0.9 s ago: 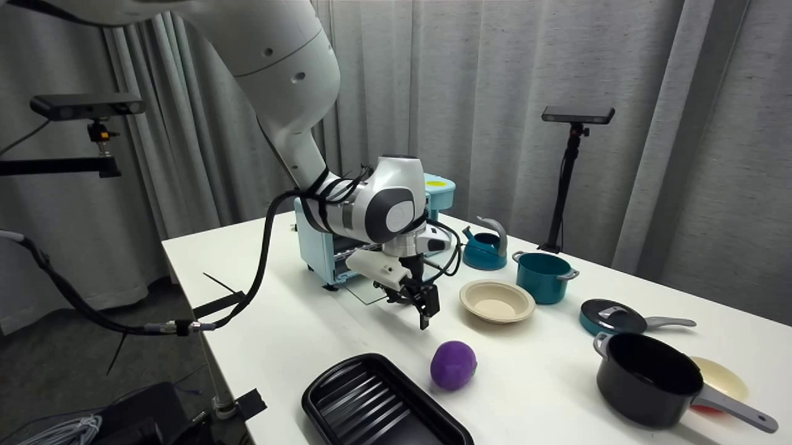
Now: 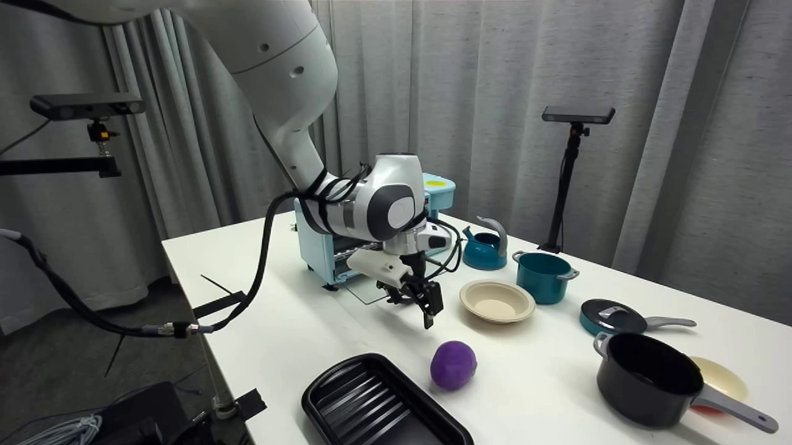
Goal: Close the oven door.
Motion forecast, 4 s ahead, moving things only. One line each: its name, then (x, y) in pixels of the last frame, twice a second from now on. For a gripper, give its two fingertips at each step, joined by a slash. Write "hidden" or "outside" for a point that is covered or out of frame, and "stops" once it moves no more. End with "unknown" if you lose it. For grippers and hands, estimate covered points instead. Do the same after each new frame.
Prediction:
glass oven door: (391, 277) (391, 277) (391, 277) (391, 268) (385, 251) (376, 242) stops
gripper: (427, 325)/(397, 310) (425, 321)/(394, 310) (417, 323)/(385, 308) (407, 312)/(373, 295) (420, 282)/(384, 270) (419, 259)/(383, 249) (419, 243)/(382, 235) (415, 249)/(378, 241) (415, 248)/(378, 240)

